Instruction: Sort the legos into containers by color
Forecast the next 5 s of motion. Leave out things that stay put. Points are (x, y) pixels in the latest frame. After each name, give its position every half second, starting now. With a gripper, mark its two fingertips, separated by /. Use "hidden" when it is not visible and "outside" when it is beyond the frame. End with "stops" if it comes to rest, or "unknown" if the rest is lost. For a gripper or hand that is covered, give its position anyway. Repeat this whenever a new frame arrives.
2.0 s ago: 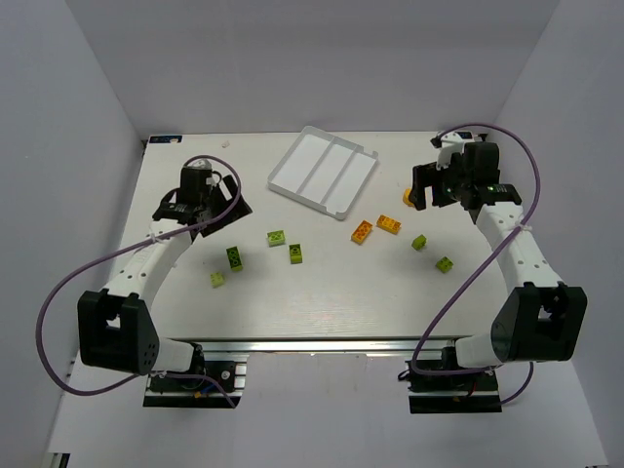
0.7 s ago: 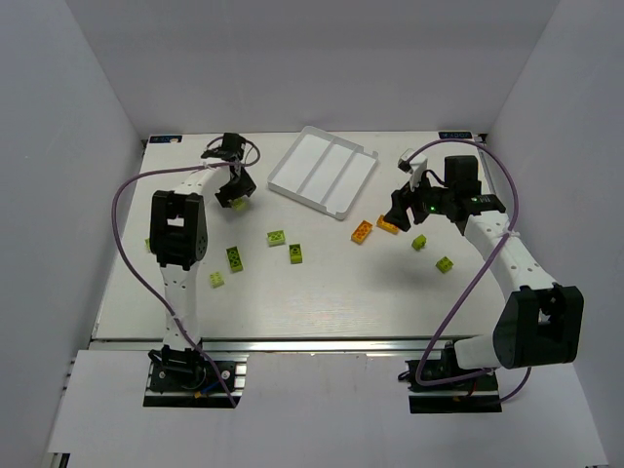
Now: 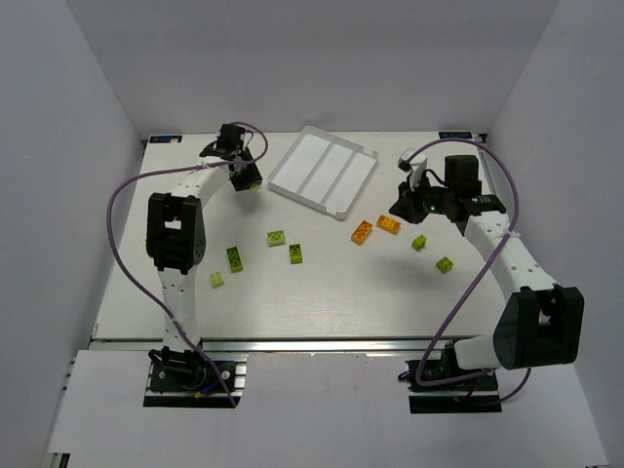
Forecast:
light green brick: (253, 184) (291, 157) (292, 170) (292, 175) hidden (292, 175) stops
light green brick: (276, 238) (276, 238) (276, 238) (276, 238) (276, 238) (276, 236) (277, 224) hidden hidden (303, 164) (303, 164)
robot's left gripper: (250, 187)/(260, 183) (290, 158)/(298, 155) (287, 169)/(302, 165) (216, 199)/(237, 186) (189, 264)/(210, 244) (196, 281)/(218, 261) (202, 288)/(225, 271) (203, 287)/(226, 272) (206, 291)/(230, 276) (213, 292)/(228, 284) (211, 286)/(228, 277)
robot's right gripper: (390, 210)/(392, 208) (387, 210)/(389, 209) (371, 231)/(381, 211) (308, 242)/(304, 215) (269, 239)/(265, 216) (274, 244)/(273, 232) (275, 219)/(276, 210) (293, 165)/(300, 157) (286, 173)/(302, 157) (307, 162)/(322, 149) (323, 175)/(337, 163)

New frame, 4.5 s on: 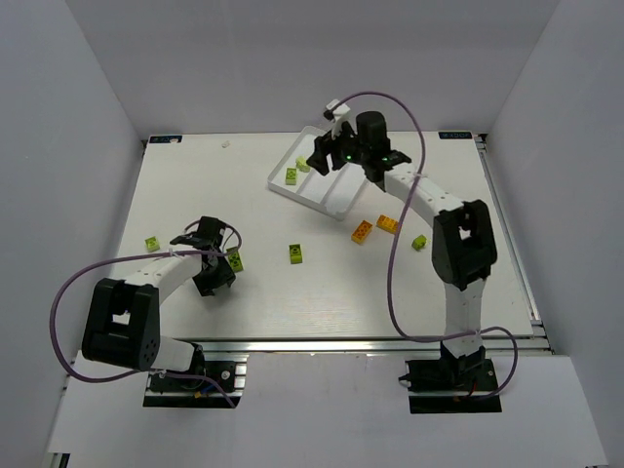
small light green brick: hidden hidden (222, 272) (250, 207) (290, 178) (296, 172) stops
robot's left gripper: (213, 292)/(227, 284) (211, 286)/(228, 277) (213, 275)/(224, 271) (248, 197)/(258, 192) (284, 178)/(294, 173) (277, 173)/(287, 167) (207, 223)/(224, 209) (180, 250)/(198, 228) (170, 259)/(186, 234) (156, 262)/(175, 241) (141, 251)/(166, 238)
robot's right gripper: (307, 162)/(322, 149) (323, 175)/(337, 163) (332, 182)/(345, 169) (343, 183)/(343, 183) (350, 194)/(352, 192) (345, 204)/(350, 197) (331, 213)/(334, 199) (318, 218)/(322, 203) (319, 219)/(324, 204) (321, 219)/(327, 204) (327, 225)/(334, 211)

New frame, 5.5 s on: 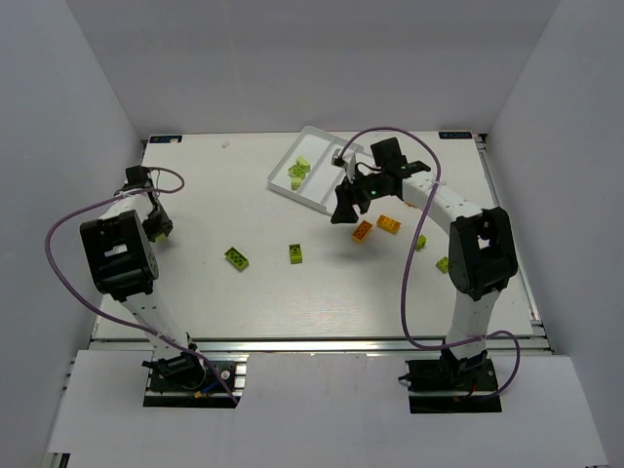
small light green brick: (159, 236) (180, 219) (265, 160) (289, 167) stops
long orange brick: (362, 232) (362, 232) (362, 232) (362, 232) (362, 232) (362, 232) (362, 232) (363, 236) (329, 180) (321, 178) (321, 178)
robot's left gripper: (154, 240)/(164, 236) (179, 220)/(188, 215) (263, 169)/(270, 164) (282, 170)/(296, 164) (280, 164)/(289, 160) (238, 223)/(260, 212) (228, 256)/(249, 241) (230, 261)/(250, 246) (236, 268)/(256, 253) (243, 264)/(262, 250) (279, 232)/(286, 227)
robot's right gripper: (331, 221)/(338, 207) (333, 221)/(341, 207) (341, 212)/(342, 210) (348, 211)/(356, 201) (366, 233)/(368, 210) (372, 238)/(357, 216) (370, 244)/(357, 230) (367, 243)/(360, 235) (328, 184)/(328, 173) (315, 184)/(321, 165) (345, 167)/(345, 166)

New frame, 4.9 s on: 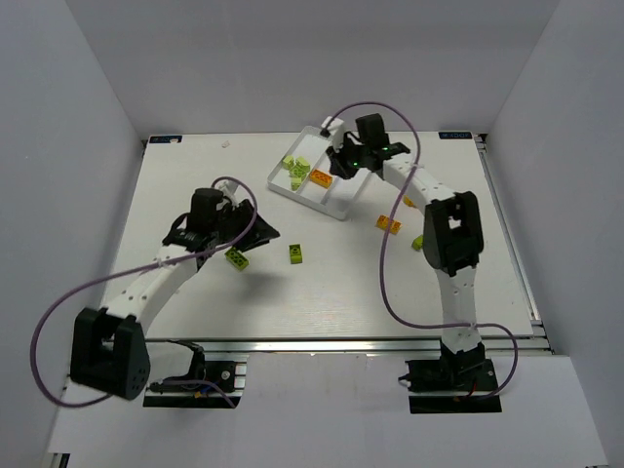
long orange brick: (388, 224) (388, 224) (388, 224) (388, 224) (388, 224) (388, 224) (390, 223) (393, 222) (392, 223) (395, 213) (396, 212)
robot's left gripper: (270, 239)/(279, 233) (351, 208)/(370, 198) (379, 236)/(398, 219) (378, 231)/(396, 214) (373, 230)/(391, 218) (357, 232)/(360, 231) (286, 241)/(314, 232) (245, 264)/(272, 251) (240, 272)/(267, 258) (238, 273)/(265, 258) (234, 276)/(261, 261)
robot's right gripper: (332, 170)/(334, 168) (397, 182)/(420, 175) (415, 184)/(439, 183) (415, 195)/(438, 195) (414, 197)/(436, 196) (408, 209)/(416, 199) (372, 235)/(382, 218) (382, 227)/(392, 214) (385, 219)/(386, 218) (376, 207)/(376, 207) (375, 213)/(385, 194)

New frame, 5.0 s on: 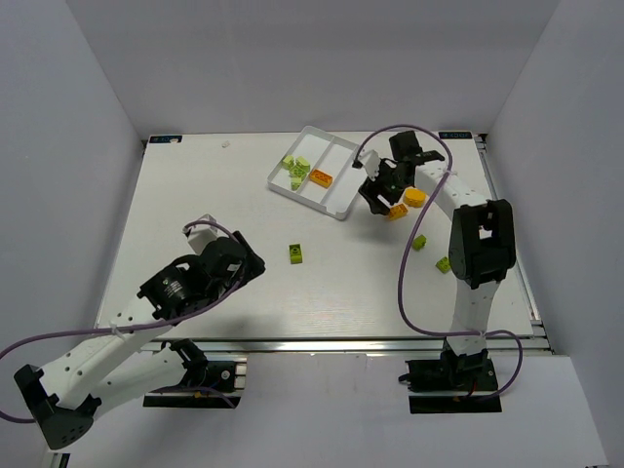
long orange brick: (396, 212) (396, 212) (397, 213) (398, 214) (393, 210) (381, 193) (316, 184) (311, 191) stops
robot's left gripper: (235, 276)/(261, 261) (233, 278)/(259, 263) (229, 282)/(255, 265) (231, 283)/(256, 266) stops
robot's right gripper: (374, 212)/(385, 193) (396, 213)/(391, 190) (398, 212)/(389, 193) (394, 213)/(387, 193) (397, 223)/(389, 203) (384, 206)/(382, 197) (307, 183)/(311, 174) (314, 186)/(323, 174) (402, 175)/(425, 164) (408, 200)/(420, 181) (408, 206)/(413, 196)

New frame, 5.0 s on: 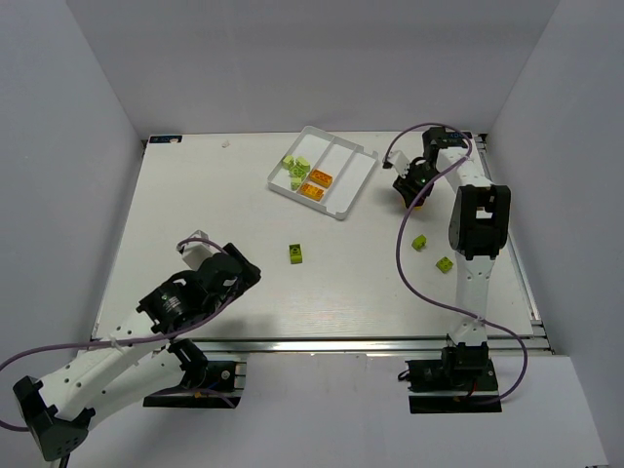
long dark green brick: hidden hidden hidden hidden hidden (237, 258) (252, 243) (327, 184) (344, 198) stops
rounded orange brick: (414, 199) (334, 163) hidden hidden (330, 161) (330, 161) (330, 161) (330, 161) (330, 161) hidden (330, 161)
small dark green brick: (419, 242) (419, 242) hidden hidden (419, 242) (419, 242) (419, 242) (419, 242) (419, 242) (418, 240) (412, 230)
robot's left gripper: (232, 287)/(257, 269) (233, 288)/(260, 271) (233, 286)/(259, 270) (236, 286)/(261, 272) (218, 280)/(243, 264) (227, 262)/(247, 252) (247, 247)/(257, 242) (326, 176)/(335, 176) (332, 193)/(350, 193) (317, 187)/(337, 186) (276, 247)/(298, 243)
robot's right gripper: (409, 207)/(414, 196) (330, 171)/(337, 159) (321, 165)/(332, 157) (317, 168)/(335, 154) (353, 189)/(360, 171) (363, 218)/(370, 201) (373, 213)/(375, 210) (390, 207)/(394, 205) (398, 216)/(416, 205) (410, 243)/(427, 229) (418, 242)/(424, 236)

